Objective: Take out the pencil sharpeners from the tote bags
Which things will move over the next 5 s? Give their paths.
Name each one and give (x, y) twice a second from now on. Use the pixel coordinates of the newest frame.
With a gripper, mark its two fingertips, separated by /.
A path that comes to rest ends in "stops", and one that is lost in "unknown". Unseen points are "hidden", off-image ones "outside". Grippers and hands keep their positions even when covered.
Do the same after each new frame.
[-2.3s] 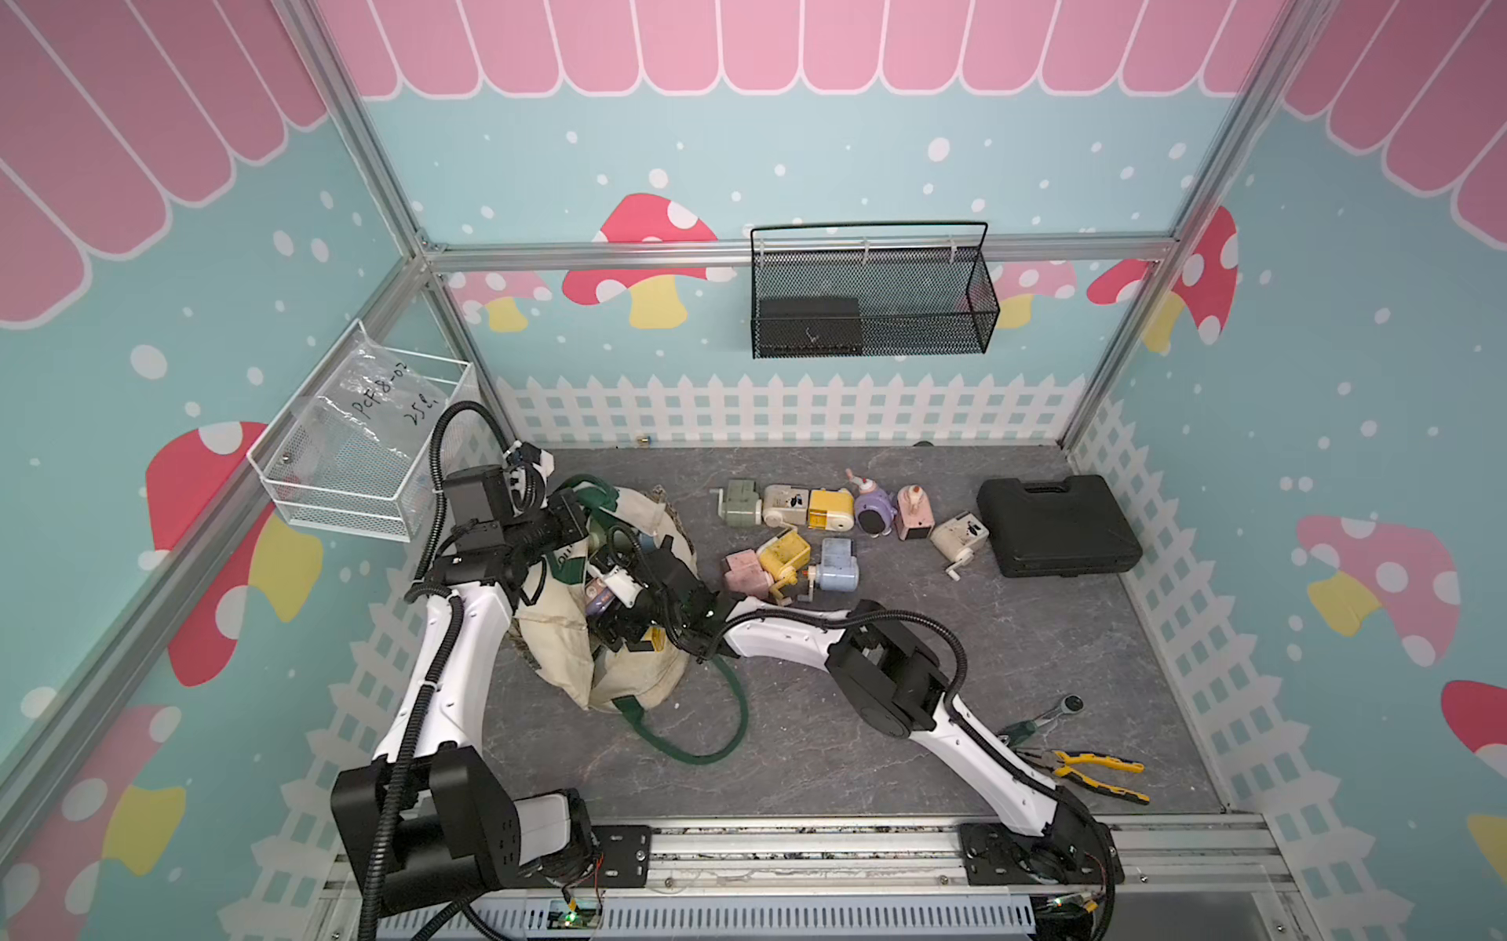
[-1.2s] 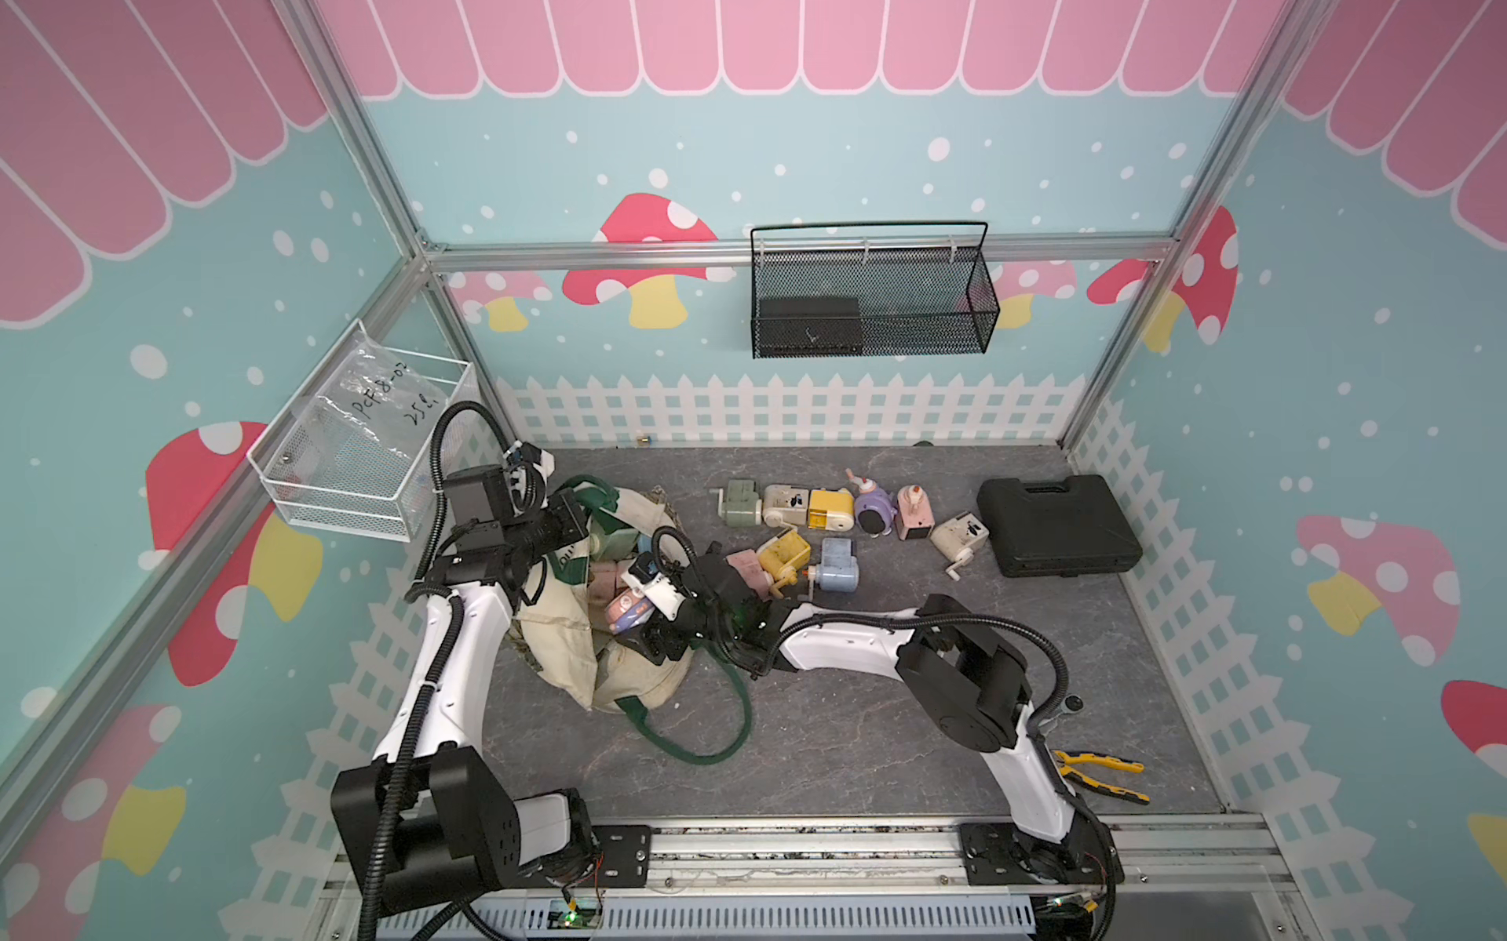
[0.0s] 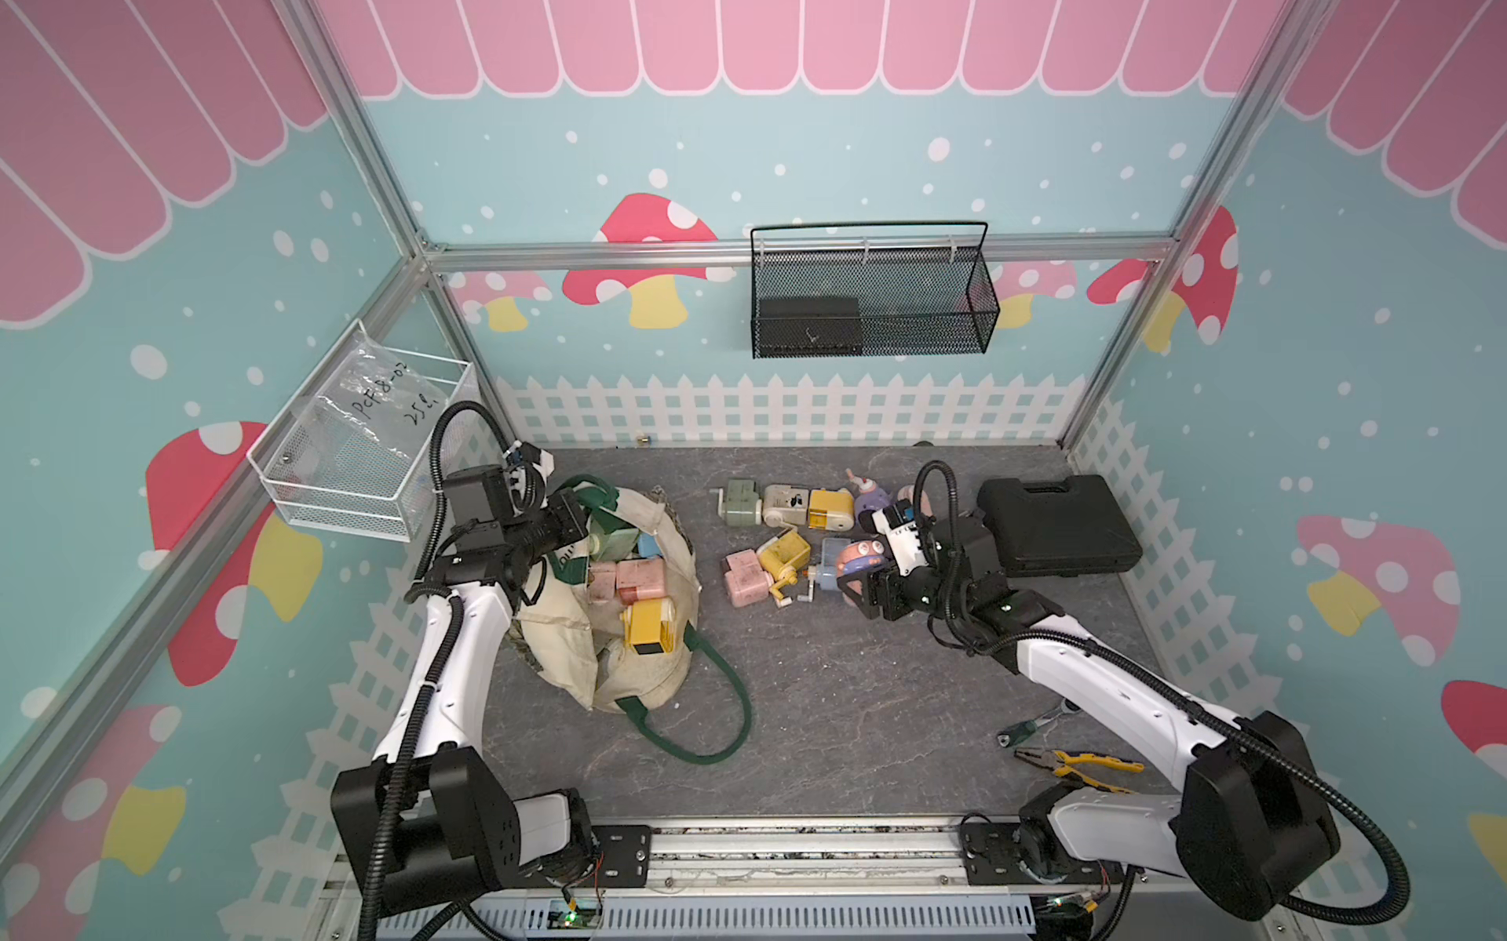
salmon pink pencil sharpener: (857, 565) (889, 573) (885, 577) (883, 581) (886, 589) (897, 595) (887, 593) (874, 600) stops
robot's right gripper: (839, 581)/(874, 567) (872, 576)/(902, 581) (870, 566)/(896, 576) (864, 567)/(896, 582) (870, 567)/(907, 579) (887, 555)/(928, 564) (881, 585)/(919, 595) (875, 578)/(914, 586) (762, 612)/(787, 585) (646, 662)/(668, 629) (619, 631)/(661, 605)

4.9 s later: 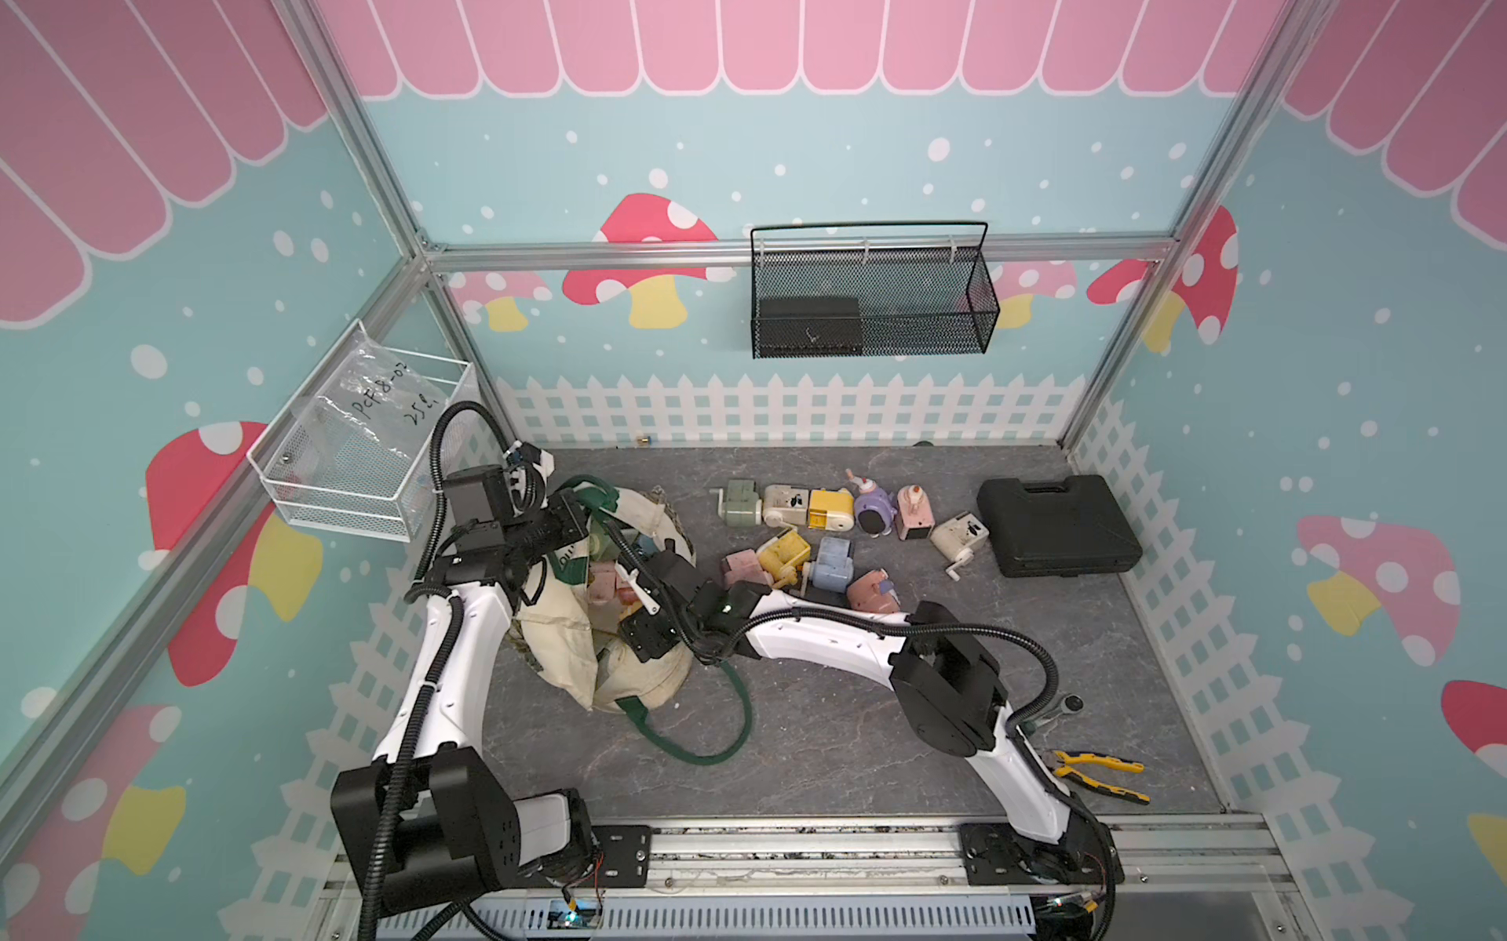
yellow pencil sharpener: (650, 626) hidden hidden hidden hidden hidden (648, 609) (679, 589) (805, 568) (908, 564) (933, 589)
robot's right gripper: (621, 633)/(658, 605) (623, 632)/(672, 607) (632, 642)/(680, 617) (647, 644)/(691, 622) (646, 634)/(687, 616) (649, 629)/(683, 613) (655, 621)/(688, 603) (679, 616)/(712, 593) (790, 588)/(825, 572) (910, 585)/(945, 586) (921, 609)/(955, 615)

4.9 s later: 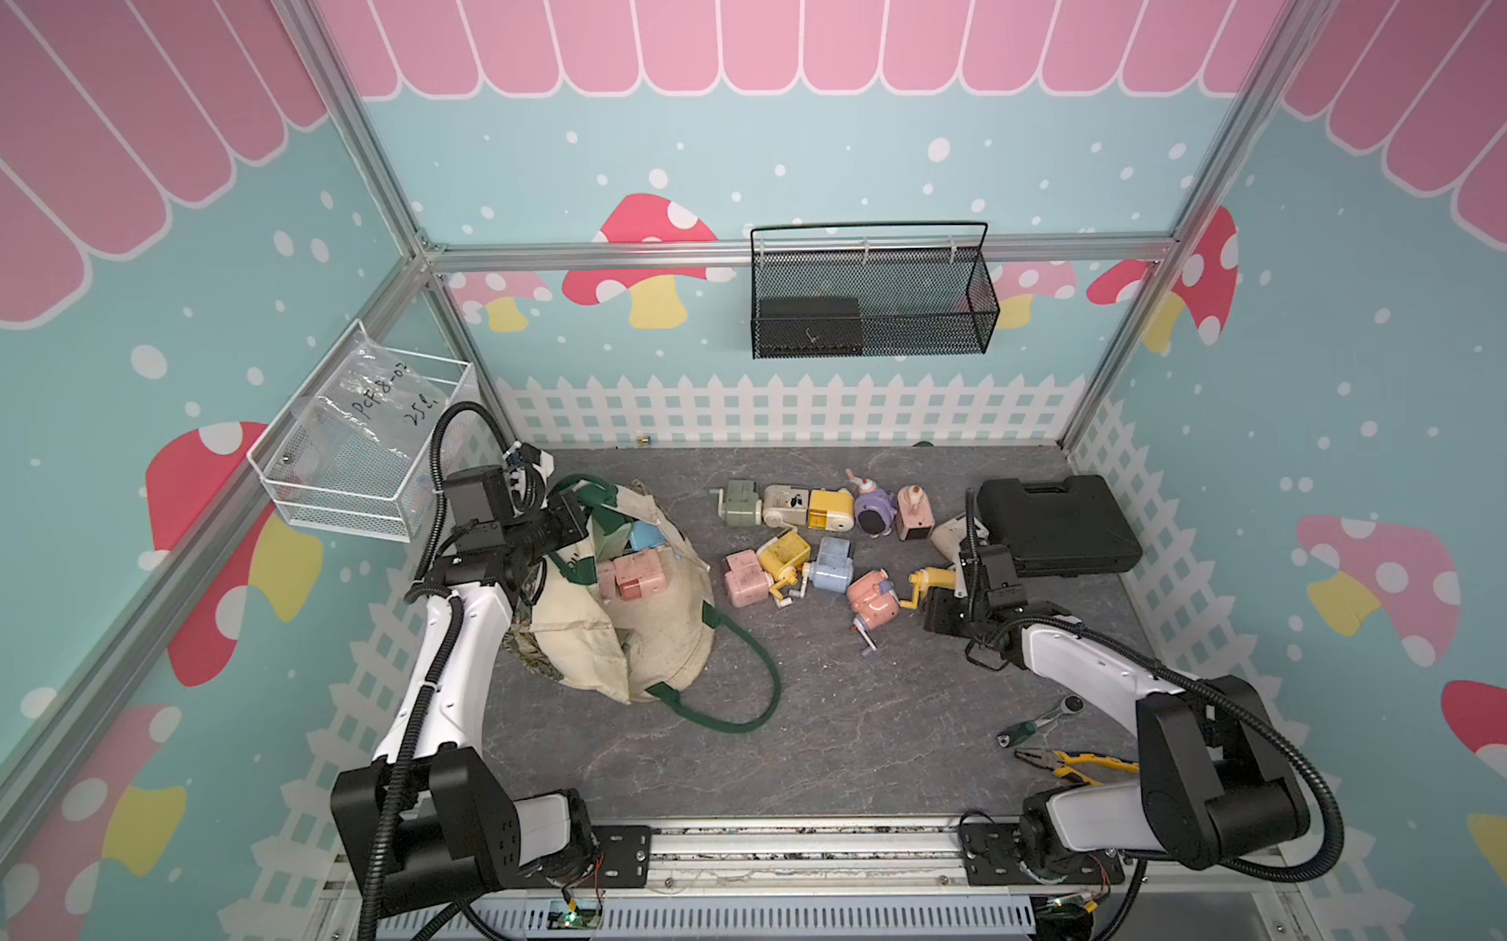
yellow pencil sharpener: hidden hidden hidden hidden hidden (624, 615) (628, 608) (633, 600) (635, 597) (640, 596) (654, 598)
boxy pink pencil sharpener: (636, 574) (636, 574) (636, 574) (643, 578) (659, 582) (666, 581) (666, 580) hidden hidden hidden hidden
robot's left gripper: (590, 503)/(590, 503) (590, 503)/(590, 503) (590, 504)/(590, 504) (594, 503)/(594, 503) (613, 504)/(613, 504) stops
robot's right gripper: (923, 607)/(957, 613) (906, 605)/(947, 612) (906, 568)/(957, 573) (886, 551)/(930, 543) (689, 661)/(708, 633) (625, 663)/(644, 636) (636, 650)/(669, 618) (608, 626)/(656, 609) (597, 628)/(645, 614) (614, 621)/(646, 610) (641, 621)/(672, 607)

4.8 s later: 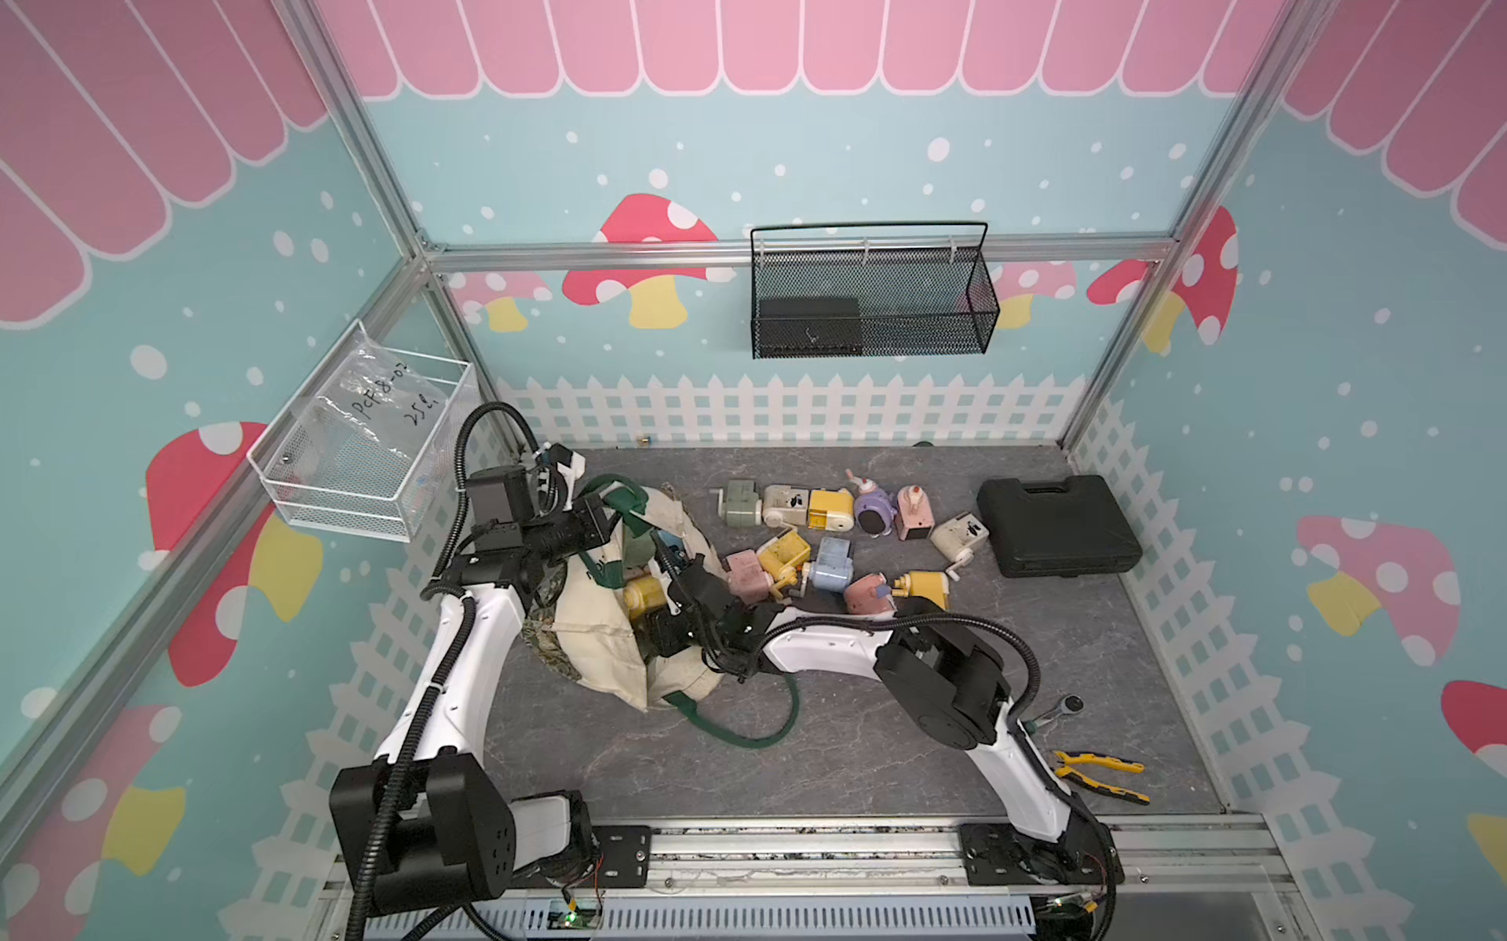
cream tote bag with green handles: (633, 602) (633, 602) (633, 602) (633, 603) (627, 608) (624, 609) (624, 609) (624, 609) (622, 615) (619, 625) (617, 632)
yellow pencil sharpener: (645, 598) (666, 600) (753, 561) (896, 549) (964, 573) (988, 587) (988, 593) stops
boxy pink pencil sharpener: hidden (666, 579) (668, 581) (668, 581) (659, 587) (655, 590) (655, 590) (655, 590) (655, 595) (655, 603) (655, 609)
robot's left gripper: (622, 507)/(622, 507) (621, 507)/(621, 507) (621, 507)/(621, 507) (618, 508)/(618, 508) (598, 513)/(598, 513) (596, 514)/(596, 514) (596, 514)/(596, 514) (597, 514)/(597, 514) (600, 514)/(600, 514) (604, 535)/(604, 535) (599, 537)/(599, 537)
robot's right gripper: (634, 624)/(665, 611) (657, 625)/(688, 611) (713, 603)/(744, 586) (879, 573)/(912, 571) (947, 584)/(982, 590) (978, 614)/(1012, 629) (973, 606)/(1009, 622) (971, 590)/(1019, 610) (876, 562)/(914, 559) (678, 678)/(702, 641) (616, 700)/(638, 656)

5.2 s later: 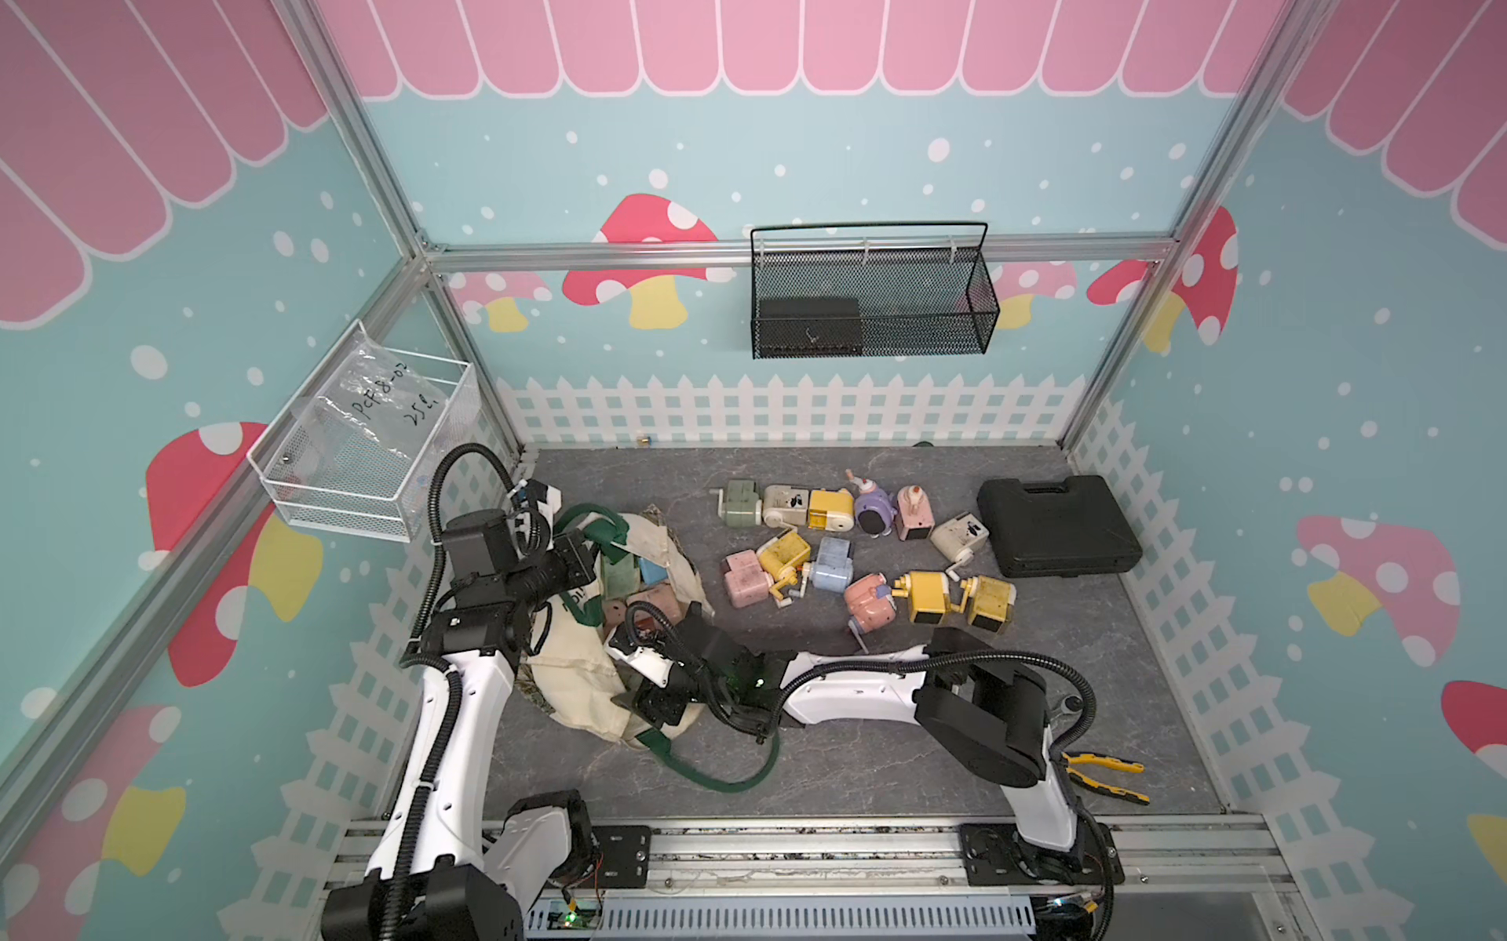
pale green pencil sharpener: hidden hidden hidden (617, 678) (614, 670) (619, 669) (627, 672) (631, 671) (633, 669) (637, 666) (651, 670)
robot's right gripper: (614, 700)/(636, 657) (643, 707)/(665, 650) (627, 694)/(649, 652) (594, 706)/(625, 650) (596, 703)/(630, 651) (634, 692)/(668, 644) (618, 715)/(649, 661) (630, 695)/(665, 650) (638, 688)/(674, 645) (644, 683)/(670, 652) (656, 691)/(677, 657)

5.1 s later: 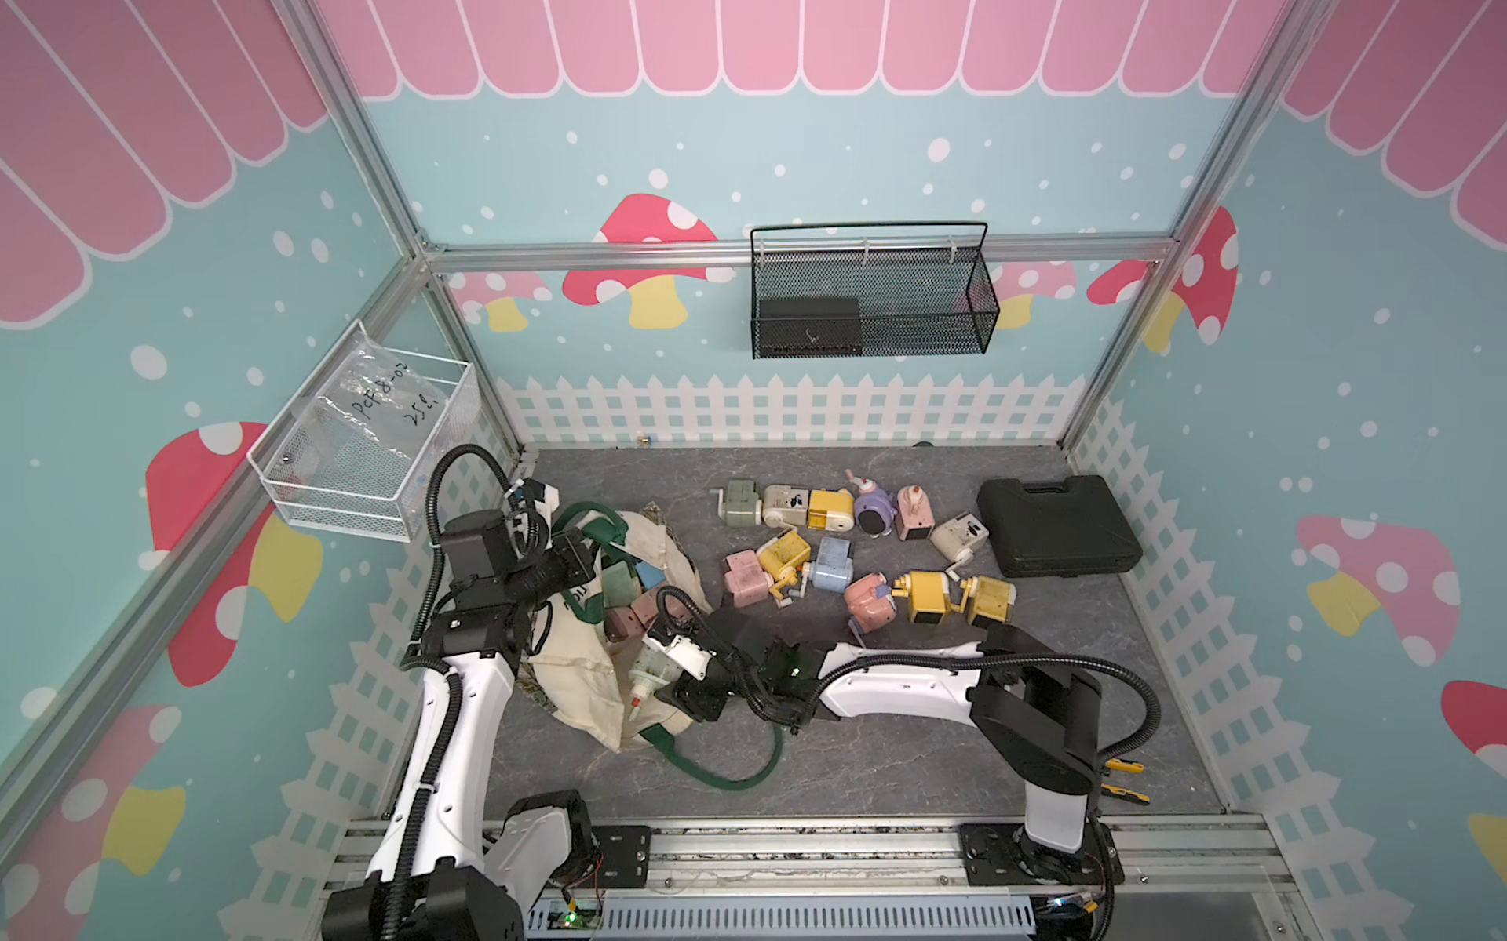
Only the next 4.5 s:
cream tote bag with green handles: (622, 633) (610, 637) (603, 640) (603, 641) (604, 643) (607, 645) (607, 660) stops
pale green pencil sharpener: (655, 670) (714, 622) (763, 606) (764, 623) (745, 627) stops
boxy pink pencil sharpener: (655, 607) (637, 608) (626, 609) (626, 609) (627, 610) (630, 612) (637, 627) (636, 632) hidden hidden
robot's left gripper: (599, 535)/(599, 535) (571, 539)/(571, 539) (555, 544)/(555, 544) (555, 544)/(555, 544) (559, 544)/(559, 544) (566, 544)/(566, 544) (576, 560)/(576, 560) stops
robot's right gripper: (658, 693)/(678, 658) (683, 658)/(704, 620) (767, 625)/(794, 601) (769, 652)/(794, 632) (733, 649)/(758, 628) (734, 649)/(769, 619) (725, 664)/(748, 626) (628, 714)/(652, 661) (616, 674)/(654, 627) (623, 648)/(665, 604)

